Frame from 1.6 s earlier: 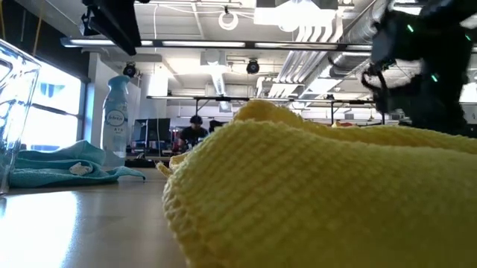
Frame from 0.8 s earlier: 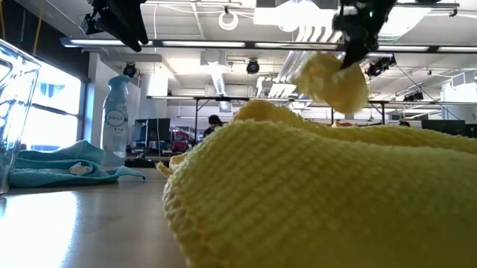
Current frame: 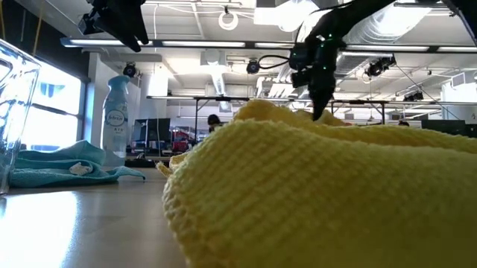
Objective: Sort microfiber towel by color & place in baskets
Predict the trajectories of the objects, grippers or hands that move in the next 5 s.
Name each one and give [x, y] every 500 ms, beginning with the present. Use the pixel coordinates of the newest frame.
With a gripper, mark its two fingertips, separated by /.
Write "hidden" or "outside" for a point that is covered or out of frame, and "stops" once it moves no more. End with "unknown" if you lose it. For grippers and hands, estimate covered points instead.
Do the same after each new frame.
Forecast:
robot's left gripper: [142, 51]/[148, 45] [141, 51]/[148, 45] [142, 51]/[148, 46] [142, 51]/[148, 46] [141, 52]/[148, 46] [141, 52]/[147, 46] [141, 51]/[146, 46] [131, 67]/[135, 61] [151, 40]/[156, 31] [263, 7]/outside outside
robot's right gripper: [312, 128]/[312, 128] [316, 141]/[316, 141] [319, 163]/[319, 163] [317, 170]/[316, 169] [318, 145]/[317, 146] [325, 116]/[327, 117] [365, 106]/[366, 107] [410, 94]/[410, 94] outside outside outside

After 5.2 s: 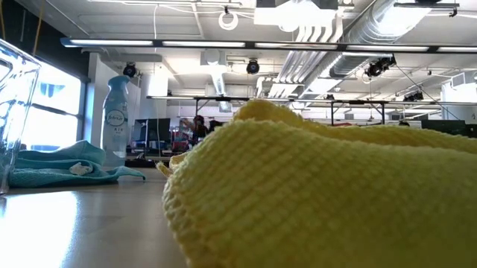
teal microfiber towel: hidden hidden [328, 16] [240, 55] [225, 66] [221, 69] [221, 69] [221, 69] [197, 57] [157, 39] [117, 21]

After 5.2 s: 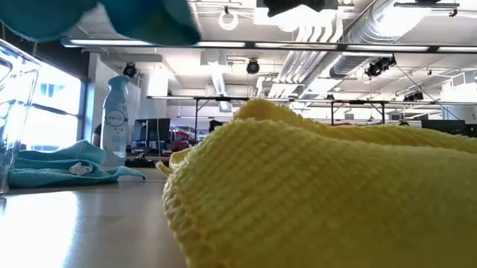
teal microfiber towel: [101, 13] hidden hidden [18, 52] [8, 87] [7, 112] [7, 107] [7, 93] [7, 96] [7, 105] [9, 91]
robot's right gripper: [273, 17]/[274, 26] [342, 69]/[342, 69] [363, 65]/[363, 65] [362, 59]/[362, 59] [363, 55]/[363, 55] [363, 55]/[363, 55] [361, 55]/[361, 55] [361, 55]/[361, 55] [357, 55]/[357, 55] [355, 55]/[355, 55] [350, 56]/[350, 56]

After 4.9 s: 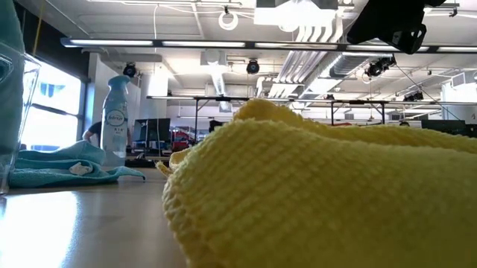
teal microfiber towel: [9, 86] [7, 108] [7, 109] [7, 110] [7, 112] [7, 114] [7, 118] [6, 124] [6, 124] [4, 130] [2, 141]

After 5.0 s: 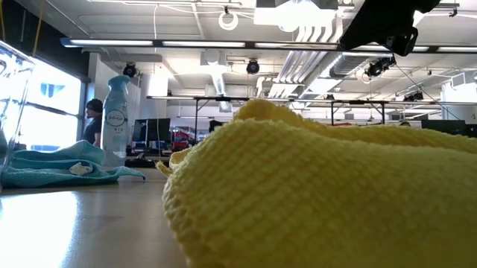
crumpled teal microfiber towel: hidden hidden hidden hidden hidden hidden hidden hidden [251, 113] [242, 71] [231, 63]
robot's left gripper: outside outside [25, 23]/[25, 15] [128, 71]/[131, 64] [130, 66]/[139, 57] [133, 67]/[146, 60] [133, 68]/[147, 61] [133, 69]/[146, 60] [130, 60]/[140, 46] outside outside
robot's right gripper: [344, 60]/[344, 60] [344, 61]/[344, 61] [316, 34]/[316, 34] [299, 38]/[299, 38] [270, 73]/[275, 78] [263, 107]/[266, 109] [269, 145]/[270, 145] [259, 145]/[259, 145] [253, 98]/[253, 98] [257, 23]/[257, 23] outside

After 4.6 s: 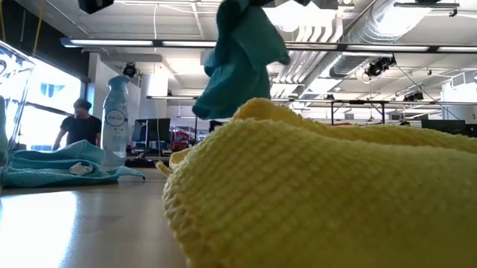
teal microfiber towel: [2, 134] [2, 134] [2, 134] [2, 134] [2, 134] [2, 134] [2, 134] [2, 134] [2, 134] [2, 130] [4, 124]
crumpled teal microfiber towel: [241, 64] [230, 63] [218, 63] [200, 58] hidden hidden hidden hidden hidden hidden hidden
robot's left gripper: outside outside [232, 7]/outside outside outside outside outside outside outside outside outside
robot's right gripper: [257, 17]/[257, 17] outside outside [276, 14]/[276, 19] [347, 50]/[347, 51] [361, 57]/[361, 57] [344, 36]/[344, 36] [339, 38]/[339, 38] [334, 50]/[334, 50] [324, 60]/[324, 60] [321, 54]/[321, 54]

